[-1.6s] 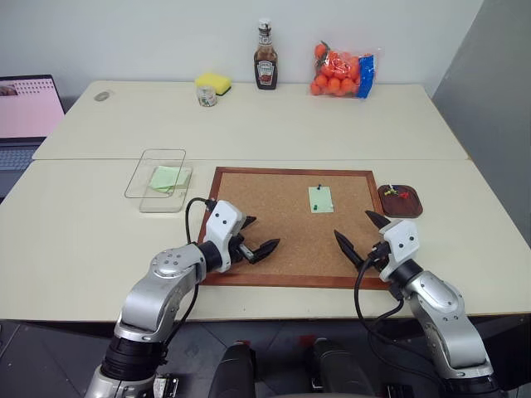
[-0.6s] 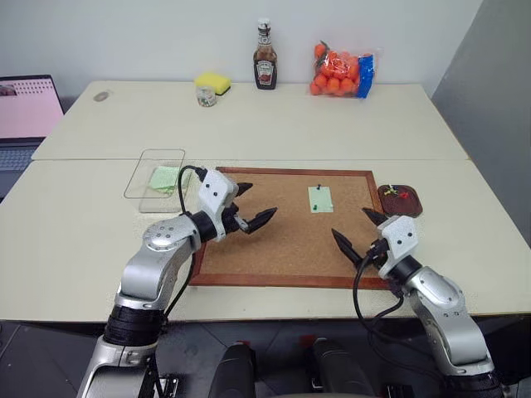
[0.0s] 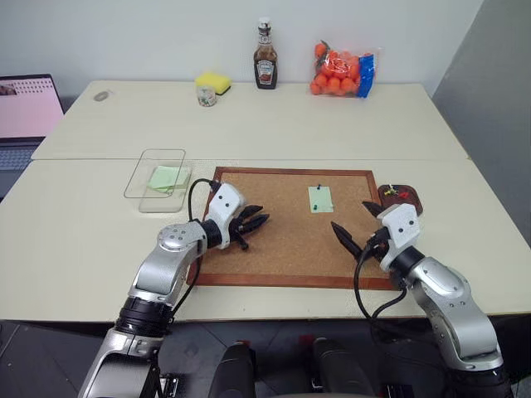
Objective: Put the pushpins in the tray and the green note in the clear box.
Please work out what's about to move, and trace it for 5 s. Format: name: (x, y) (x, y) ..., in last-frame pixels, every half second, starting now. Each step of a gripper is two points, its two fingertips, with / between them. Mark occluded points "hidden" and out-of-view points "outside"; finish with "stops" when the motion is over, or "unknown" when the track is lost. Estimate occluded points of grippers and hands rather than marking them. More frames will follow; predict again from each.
left gripper: (263, 207)/(270, 215) (264, 212)/(268, 217) (266, 217)/(267, 219) (267, 219)/(268, 221) stops
right gripper: (331, 221)/(362, 201) (321, 203)/(347, 190) (312, 187)/(333, 182) (313, 186)/(325, 183) (317, 186)/(321, 184) (318, 182)/(322, 181) (327, 171)/(330, 170) (366, 171)/(369, 170) (411, 188)/(414, 187) (408, 198)/(413, 196) (407, 201)/(413, 197)

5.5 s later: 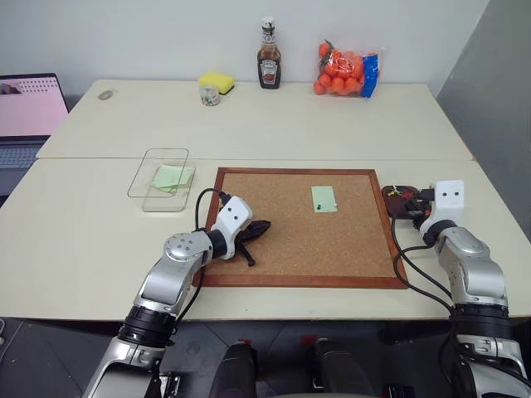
white pushpin: (334, 205) hidden hidden hidden hidden hidden hidden hidden hidden hidden (411, 210)
right gripper: (405, 203)/(413, 198) (365, 201)/(382, 195) (329, 199)/(346, 194) (330, 202)/(341, 198) (332, 204)/(336, 202) (339, 189)/(342, 187) (376, 188)/(379, 186) (404, 201)/(408, 200) (404, 206)/(420, 200) (366, 188)/(384, 181) (315, 206)/(336, 196)

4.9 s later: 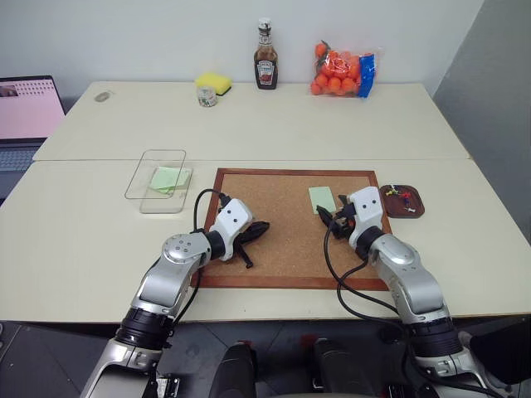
green paper note: (323, 200) (323, 200) (321, 200) (328, 178) (327, 175) (320, 180) (310, 187) (305, 189) (304, 187) (302, 191) (300, 197)
left gripper: (269, 222)/(270, 225) (269, 222)/(270, 225) (269, 222)/(270, 225) (268, 222)/(269, 225) (256, 206)/(257, 208) (265, 180)/(277, 199) (285, 163)/(301, 194) (301, 165)/(304, 194) (300, 182)/(299, 187) (297, 186)/(296, 191) (295, 191)/(293, 195)
right gripper: (317, 206)/(339, 195) (308, 208)/(327, 198) (314, 205)/(318, 202) (317, 172)/(320, 170) (317, 169)/(319, 167) (310, 175)/(312, 172) (300, 182)/(303, 179) (297, 184)/(300, 181) (298, 180)/(300, 177) (319, 178)/(322, 176) (346, 176)/(349, 173)

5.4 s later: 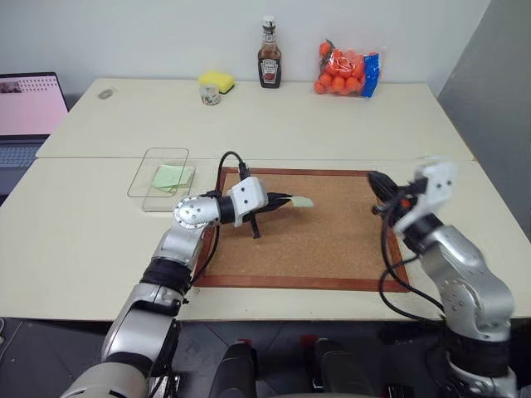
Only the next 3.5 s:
green paper note: (298, 201) (287, 195) (277, 183) (268, 171) (170, 148) (149, 163) (166, 177) (166, 177)
left gripper: (293, 196)/(291, 199) (282, 191)/(281, 194) (272, 181)/(273, 184) (262, 172)/(265, 175) (170, 154)/(174, 156) (147, 171)/(150, 172) (121, 163)/(159, 163) (204, 144)/(241, 154)
right gripper: (368, 174)/(371, 172) (377, 187)/(386, 181) (372, 188)/(388, 179) (367, 189)/(391, 177) (284, 197)/(300, 172) (255, 203)/(267, 176) (258, 206)/(270, 179) (312, 192)/(334, 176)

